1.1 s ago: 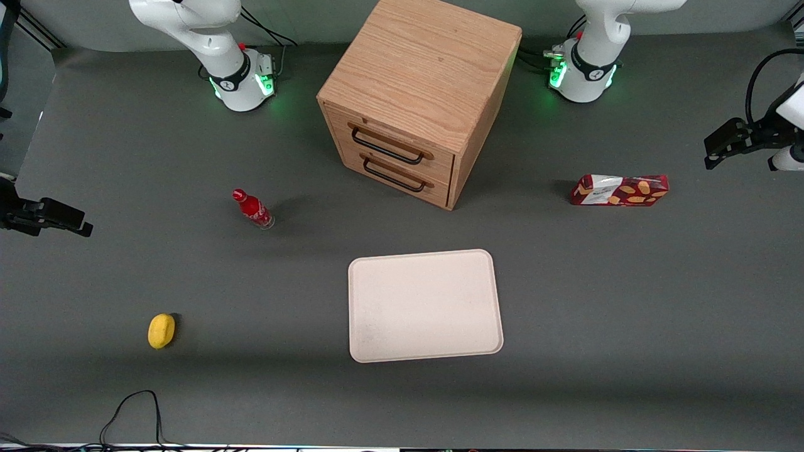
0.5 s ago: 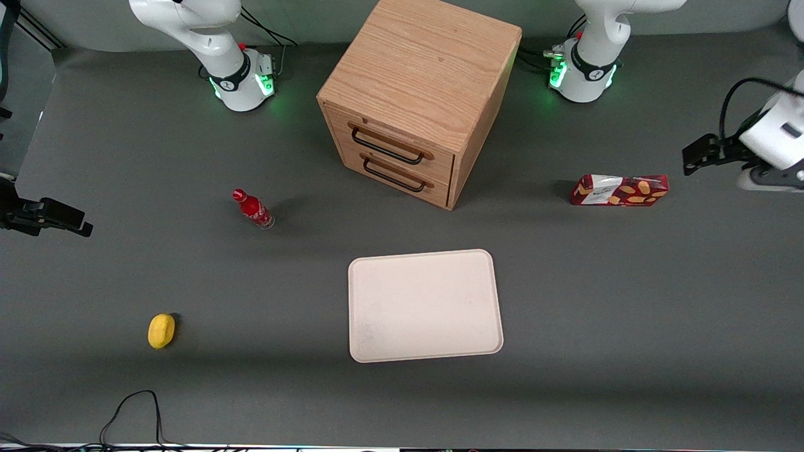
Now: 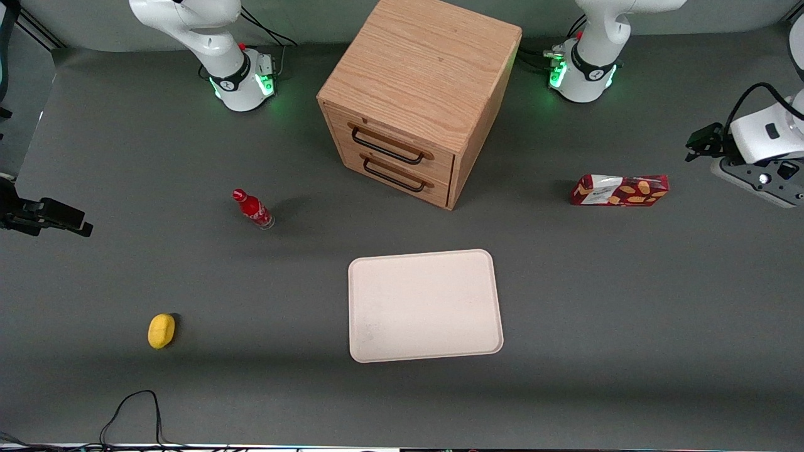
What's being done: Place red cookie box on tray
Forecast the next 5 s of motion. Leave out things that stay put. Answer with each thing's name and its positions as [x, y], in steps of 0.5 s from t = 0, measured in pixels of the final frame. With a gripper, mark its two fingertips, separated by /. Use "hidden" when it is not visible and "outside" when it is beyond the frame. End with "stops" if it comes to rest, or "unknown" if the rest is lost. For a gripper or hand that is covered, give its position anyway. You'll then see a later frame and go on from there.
red cookie box: [619, 190] [619, 190] [619, 190] [619, 190] [619, 190] [620, 191] [627, 192] [641, 196] [653, 204] [635, 216] [560, 239]
gripper: [689, 158]/[735, 179] [685, 154]/[713, 186] [665, 163]/[684, 196] [629, 169]/[641, 200] [612, 174]/[622, 203] [612, 182]/[617, 199] [626, 189]/[626, 190] [637, 190]/[637, 191] [660, 197]/[661, 198] [642, 205]/[643, 206] [551, 243]/[553, 243]

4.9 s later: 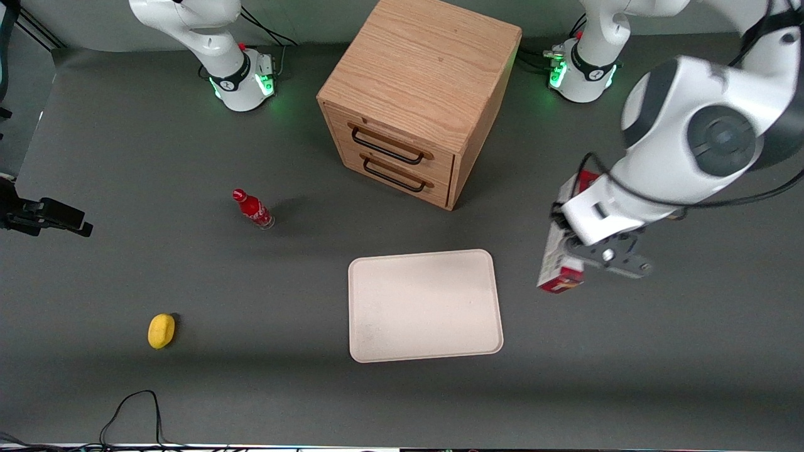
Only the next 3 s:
red cookie box: [572, 232] [505, 270] [479, 288] stops
gripper: [567, 234]/[569, 235] [495, 275]/[497, 275] [473, 296]/[474, 296] [471, 299]/[482, 299] [488, 307]/[530, 305] [617, 251]/[663, 241] [687, 176]/[736, 170]

